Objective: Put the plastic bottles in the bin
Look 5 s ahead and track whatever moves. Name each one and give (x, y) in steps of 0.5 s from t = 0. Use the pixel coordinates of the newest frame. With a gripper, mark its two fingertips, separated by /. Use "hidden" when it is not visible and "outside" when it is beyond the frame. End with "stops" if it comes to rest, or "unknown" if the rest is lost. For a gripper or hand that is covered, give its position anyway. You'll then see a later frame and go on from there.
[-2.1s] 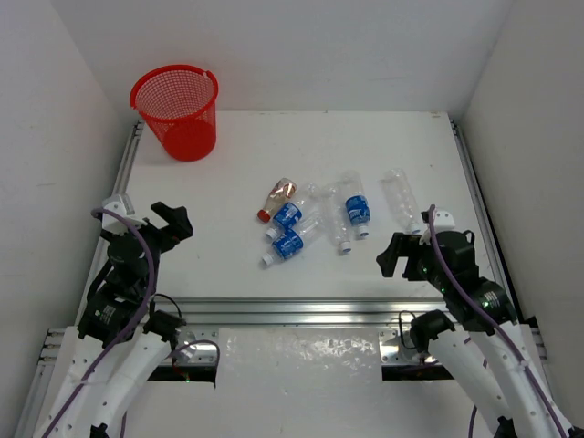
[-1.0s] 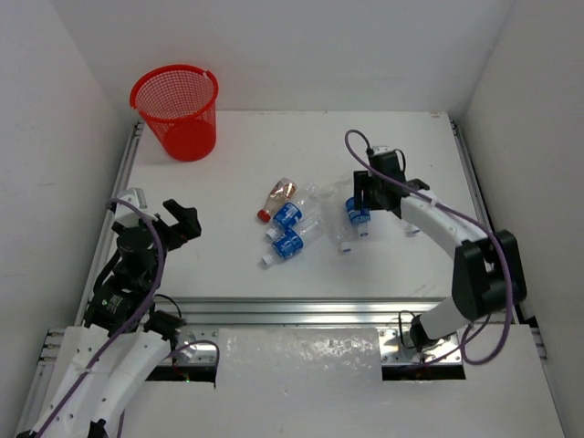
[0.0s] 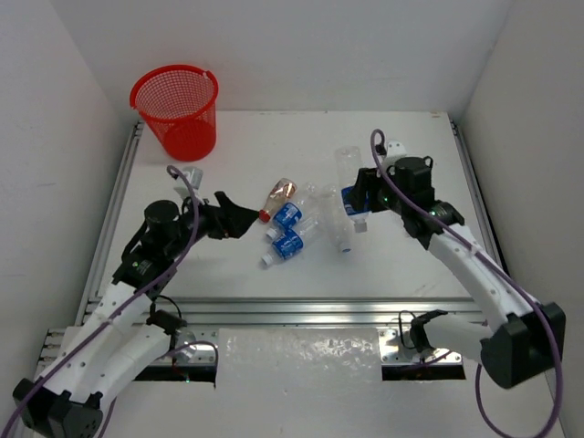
blue-label water bottle: (352, 188) (306, 224) (297, 217) (266, 163) (186, 92) (184, 131) stops
clear unlabeled bottle: (337, 217) (337, 217) (337, 217) (337, 217) (337, 217) (337, 217) (338, 217) (340, 216) (332, 220) (295, 215) (220, 113)
robot's left gripper: (234, 212)/(257, 213) (286, 203)/(294, 215) (301, 203)/(301, 218) (283, 142)/(291, 143) (149, 48)/(160, 38) (123, 46)/(152, 27) (155, 124)/(181, 111) (202, 209)/(225, 202) (278, 220)/(292, 222) (319, 205)/(322, 210) (173, 68)/(188, 57)
robot's right gripper: (349, 195)/(366, 192) (311, 242)/(312, 231) (305, 235)/(304, 224) (322, 215)/(338, 204) (337, 257)/(358, 253) (336, 261)/(358, 259) (331, 221)/(358, 220) (338, 223)/(354, 222) (331, 231)/(342, 225) (315, 252)/(318, 241) (338, 239)/(363, 235)

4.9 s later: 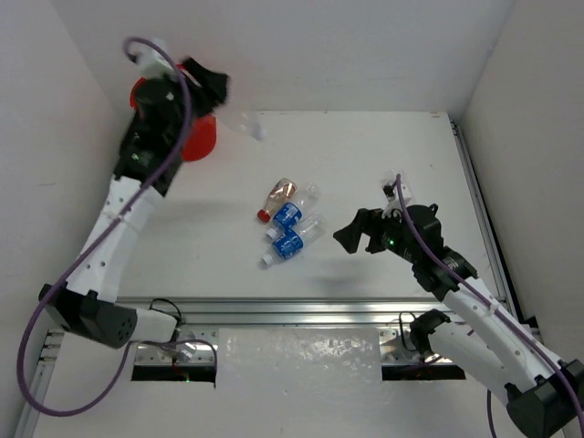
clear unlabeled bottle: (224, 112) (200, 116) (194, 118) stops
blue-label water bottle: (295, 239) (295, 239) (295, 239) (295, 239) (307, 252) (309, 259) (299, 259) (276, 177) hidden (179, 126) (179, 126)
robot's left gripper: (210, 86)/(225, 78) (127, 77)/(151, 63) (126, 46)/(161, 26) (162, 185)/(193, 173) (173, 214)/(205, 206) (248, 218)/(266, 219) (305, 239)/(309, 255) (235, 129)/(249, 125) (135, 67)/(150, 59) (129, 64)/(161, 49) (140, 146)/(174, 131)
robot's right gripper: (335, 233)/(360, 229) (347, 251)/(373, 245) (330, 245)/(354, 247) (284, 224)/(313, 233) (298, 244)/(320, 253) (298, 262)/(310, 256) (287, 273)/(291, 257) (322, 243)/(350, 227) (340, 253)/(370, 244) (325, 254)/(355, 248) (281, 208)/(311, 217)

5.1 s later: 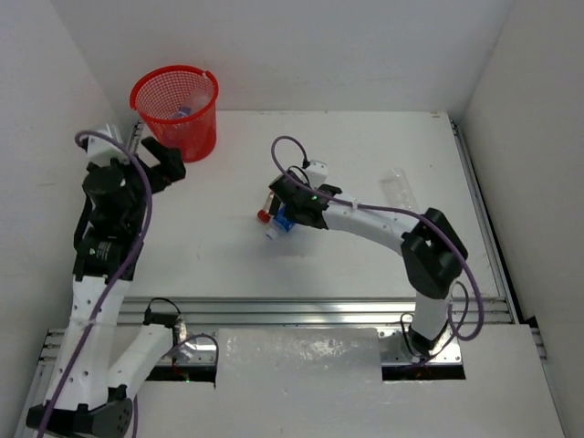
blue-label water bottle: (293, 211) (311, 216) (310, 227) (294, 208) (191, 92) hidden (161, 99) stops
small red-capped bottle: (277, 199) (277, 199) (277, 199) (277, 199) (277, 199) (277, 199) (277, 199) (277, 199) (277, 199) (279, 199) (291, 202)
robot's left gripper: (145, 163)/(178, 149) (171, 188)/(203, 179) (280, 216)/(298, 222) (322, 219)/(326, 225) (162, 78)/(177, 68) (141, 86)/(167, 76) (125, 60)/(158, 41) (155, 173)/(186, 162) (175, 215)/(206, 207) (178, 214)/(209, 208) (186, 214)/(216, 210)
robot's right gripper: (280, 207)/(310, 216) (302, 222)/(317, 226) (304, 247)/(315, 240) (301, 255)/(314, 232) (344, 241)/(375, 235) (347, 256)/(375, 250) (332, 262)/(361, 258) (306, 237)/(336, 243) (285, 209)/(314, 220) (264, 201)/(292, 209) (286, 209)/(295, 211)

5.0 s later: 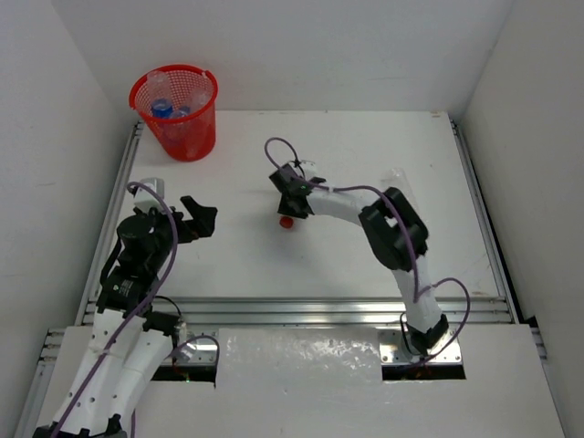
small red-capped bottle: (291, 202) (304, 212) (300, 228) (301, 197) hidden hidden hidden (165, 108) stops
clear unlabeled bottle: (401, 201) (401, 201) (401, 201) (401, 201) (401, 201) (401, 201) (401, 201) (402, 201) (367, 202) (316, 210) (300, 224)
robot's left gripper: (186, 214)/(216, 210) (267, 233)/(281, 234) (298, 211)/(309, 219) (260, 127)/(273, 124) (142, 53)/(158, 46) (119, 73)/(136, 65) (131, 81)/(160, 70) (160, 156)/(190, 146) (197, 209)/(225, 204) (287, 201)/(301, 210) (307, 188)/(314, 193)
robot's right gripper: (287, 209)/(295, 211) (301, 227)/(310, 221) (297, 244)/(303, 234) (315, 237)/(343, 226) (336, 263)/(364, 260) (336, 266)/(364, 262) (336, 259)/(366, 256) (384, 203)/(415, 206) (394, 217)/(401, 217) (302, 236)/(306, 230) (297, 253)/(304, 235)

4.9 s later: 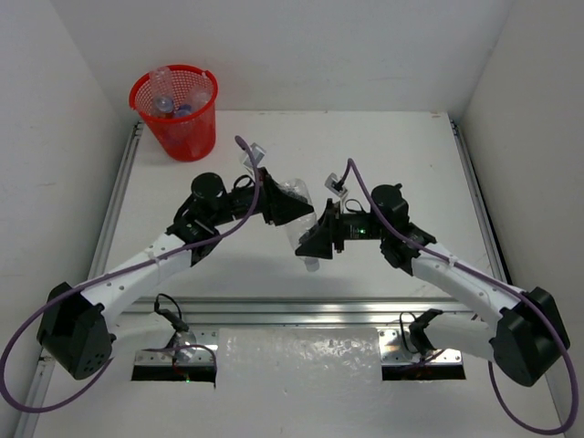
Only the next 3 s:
clear unlabeled bottle: (300, 224) hidden hidden hidden (180, 93) stops
robot's left gripper: (308, 201)/(312, 205) (178, 70)/(193, 62) (160, 55)/(173, 51) (158, 43)/(190, 33) (133, 98)/(166, 77) (173, 209)/(206, 200) (164, 222)/(197, 210)
robot's right gripper: (295, 252)/(298, 242) (339, 258)/(365, 253) (338, 285)/(361, 277) (335, 290)/(357, 281) (351, 258)/(380, 254) (386, 247)/(421, 247) (393, 252)/(428, 252)

